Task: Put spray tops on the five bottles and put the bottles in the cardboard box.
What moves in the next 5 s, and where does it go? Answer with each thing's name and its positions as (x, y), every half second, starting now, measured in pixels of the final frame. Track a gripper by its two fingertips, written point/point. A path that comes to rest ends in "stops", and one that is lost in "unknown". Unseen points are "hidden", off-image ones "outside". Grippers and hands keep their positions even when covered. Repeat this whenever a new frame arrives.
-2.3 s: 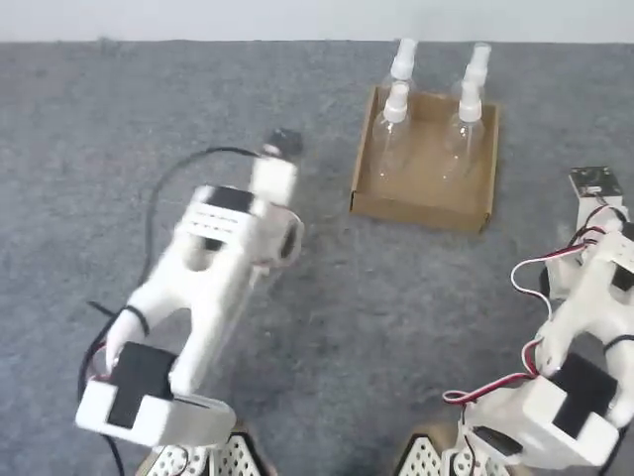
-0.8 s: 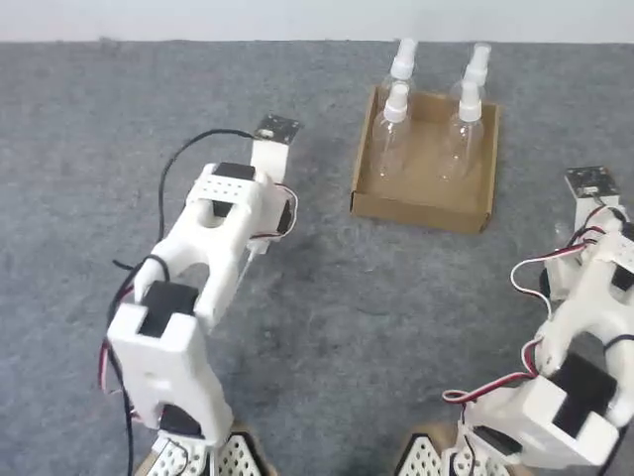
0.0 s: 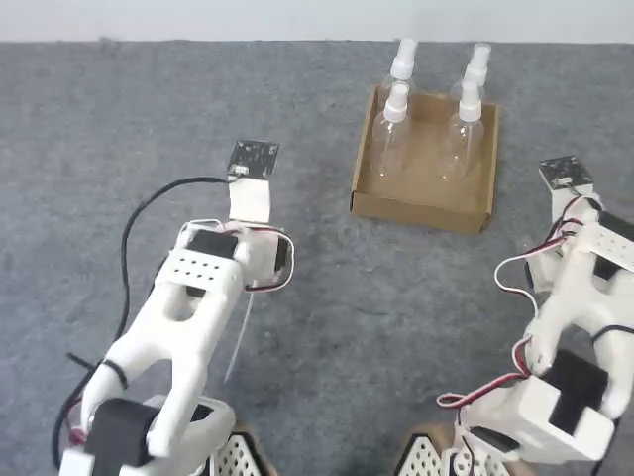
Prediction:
white spray top with dip tube: (250, 302) (250, 302) (250, 302) (250, 302) (250, 302) (250, 302) (224, 255) (199, 196) (178, 139) (158, 129) (184, 149)
clear plastic bottle: (551, 276) (548, 276) (548, 276) (548, 276) (548, 276) (548, 276) hidden hidden (290, 275) (260, 280) (258, 280)
left gripper: (250, 270)/(267, 274) (249, 269)/(266, 273) (249, 269)/(266, 273) (249, 269)/(266, 273) (249, 269)/(266, 273) (249, 269)/(266, 273) (218, 199)/(240, 197) (180, 139)/(209, 133) (145, 87)/(178, 75) (124, 75)/(157, 62) (152, 105)/(180, 95)
right gripper: (532, 288)/(569, 268) (529, 288)/(566, 266) (528, 290)/(565, 266) (517, 278)/(560, 254) (514, 279)/(557, 256) (515, 272)/(554, 249) (415, 247)/(453, 224) (328, 261)/(364, 235) (259, 280)/(293, 249) (223, 282)/(261, 252) (220, 283)/(259, 252)

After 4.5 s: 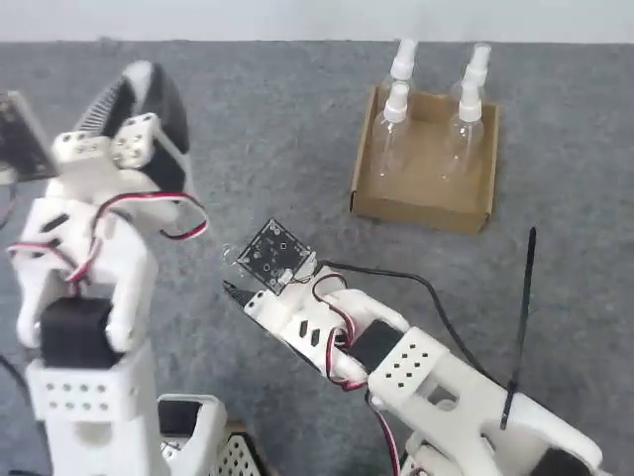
white spray top with dip tube: (158, 129) (184, 149) (218, 184) (240, 204) (244, 210) (244, 218) (244, 223) stops
clear plastic bottle: (260, 280) (258, 280) (259, 277) (265, 270) (270, 266) (274, 267) stops
left gripper: (124, 75)/(157, 62) (152, 105)/(180, 95) (200, 147)/(225, 141) (223, 170)/(248, 168) (213, 168)/(243, 167) (186, 149)/(225, 147) (206, 176)/(245, 177) (208, 183)/(247, 185) (210, 188)/(249, 191) (215, 195)/(256, 199) (212, 199)/(270, 205)
right gripper: (223, 282)/(261, 252) (220, 283)/(259, 252) (222, 281)/(260, 248) (230, 279)/(266, 241) (236, 272)/(274, 237) (240, 265)/(278, 234) stops

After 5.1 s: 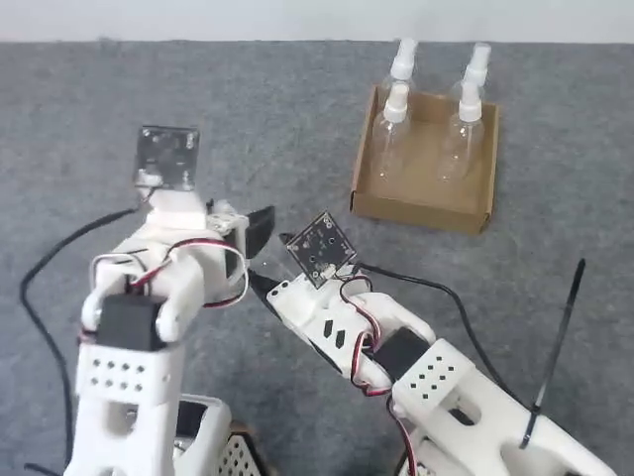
white spray top with dip tube: (242, 227) (246, 223) (252, 216) (247, 220) (235, 213) (249, 218) (260, 229) (258, 234) (256, 227) (260, 197) (260, 192)
clear plastic bottle: (275, 268) (279, 265) (285, 260) (283, 262) (281, 260) (284, 261) (290, 268) (290, 271) (288, 267) (288, 240) (287, 235)
left gripper: (212, 199)/(273, 206) (217, 188)/(262, 192) (216, 182)/(265, 187) (224, 185)/(259, 189) (220, 165)/(238, 167) (228, 171)/(258, 174) (228, 185)/(253, 184) (239, 192)/(260, 193) (210, 162)/(255, 163) (191, 168)/(245, 167) (222, 170)/(262, 167)
right gripper: (244, 267)/(279, 235) (247, 262)/(284, 232) (253, 256)/(290, 227) (253, 263)/(288, 231) (251, 261)/(288, 232) (254, 260)/(290, 230) (259, 269)/(295, 239) (259, 272)/(295, 240) (257, 265)/(294, 236) (254, 237)/(295, 208) (255, 235)/(294, 203)

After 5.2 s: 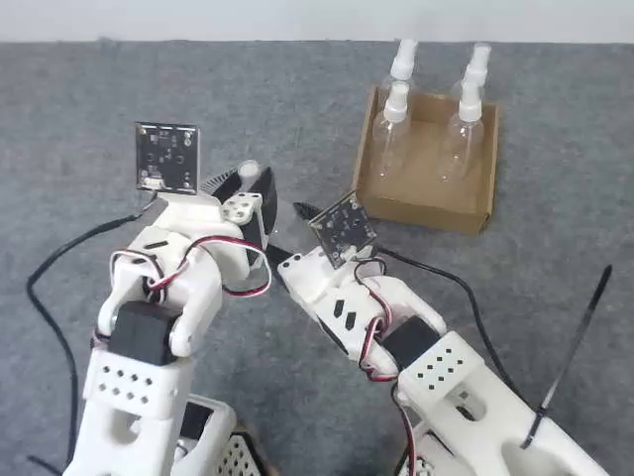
white spray top with dip tube: (260, 193) (269, 193) (278, 192) (282, 192) (285, 197) (285, 197) (288, 189) (301, 163) (290, 119) (278, 132) (306, 171)
clear plastic bottle: (286, 235) (293, 236) (301, 236) (303, 237) (306, 240) (306, 240) (306, 233) (318, 213) (309, 174) (297, 184) (311, 212)
left gripper: (237, 170)/(269, 167) (246, 169)/(279, 168) (256, 168)/(288, 169) (260, 168)/(292, 169) (263, 174)/(294, 175) (263, 175)/(294, 176) (256, 159)/(298, 164) (216, 166)/(263, 170) (214, 216)/(267, 223) (243, 218)/(312, 248) (247, 220)/(315, 253)
right gripper: (256, 237)/(293, 203) (263, 240)/(299, 204) (270, 243)/(304, 204) (272, 245)/(305, 205) (276, 247)/(309, 208) (276, 247)/(309, 208) (278, 237)/(316, 200) (288, 207)/(333, 178) (279, 165)/(327, 147) (269, 184)/(318, 164) (280, 204)/(329, 185)

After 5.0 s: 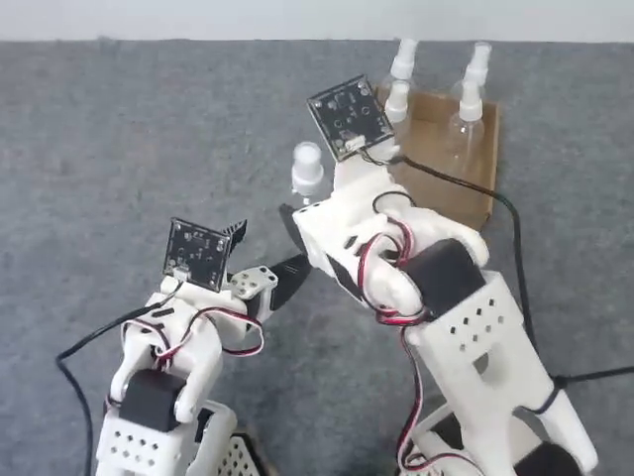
white spray top with dip tube: (308, 174) (474, 109) (474, 102) (465, 115) (464, 127) (464, 133) (461, 134) (462, 137) (471, 141) (477, 146) (477, 152)
clear plastic bottle: (312, 214) (467, 154) (464, 154) (456, 162) (454, 171) (454, 175) (453, 176) (454, 178) (459, 180) (464, 183) (464, 184)
left gripper: (247, 220)/(315, 253) (247, 224)/(316, 249) (248, 227)/(273, 233) (249, 225)/(269, 230) (249, 225)/(269, 230) (249, 225)/(269, 230) (249, 227)/(269, 232) (249, 228)/(269, 233) (249, 228)/(269, 233) (243, 227)/(264, 232) (219, 227)/(240, 228)
right gripper: (281, 205)/(330, 186) (451, 150)/(495, 146) (446, 141)/(488, 141) (436, 143)/(478, 145) (434, 153)/(476, 156) (433, 157)/(475, 161) (432, 158)/(477, 162) (433, 159)/(482, 163) (439, 161)/(490, 163) (446, 169)/(499, 171) (451, 214)/(502, 210)

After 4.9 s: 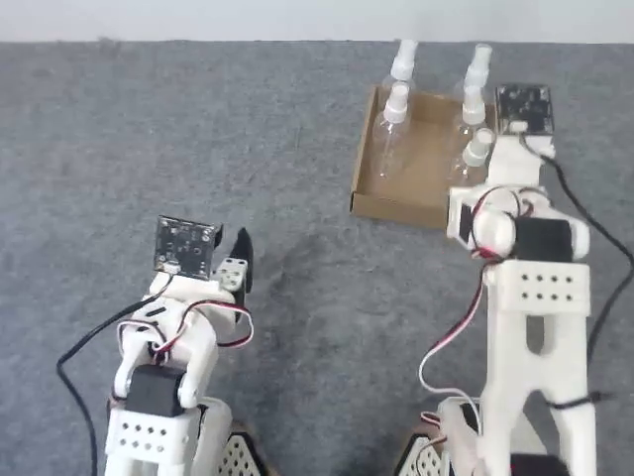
left gripper: (222, 225)/(244, 227) (205, 233)/(226, 234) (190, 240)/(209, 238) (180, 242)/(199, 239) (181, 256)/(200, 252) (186, 275)/(205, 272) stops
right gripper: (453, 200)/(505, 198) (445, 268)/(491, 258) (440, 304)/(474, 293) (440, 297)/(460, 291) stops

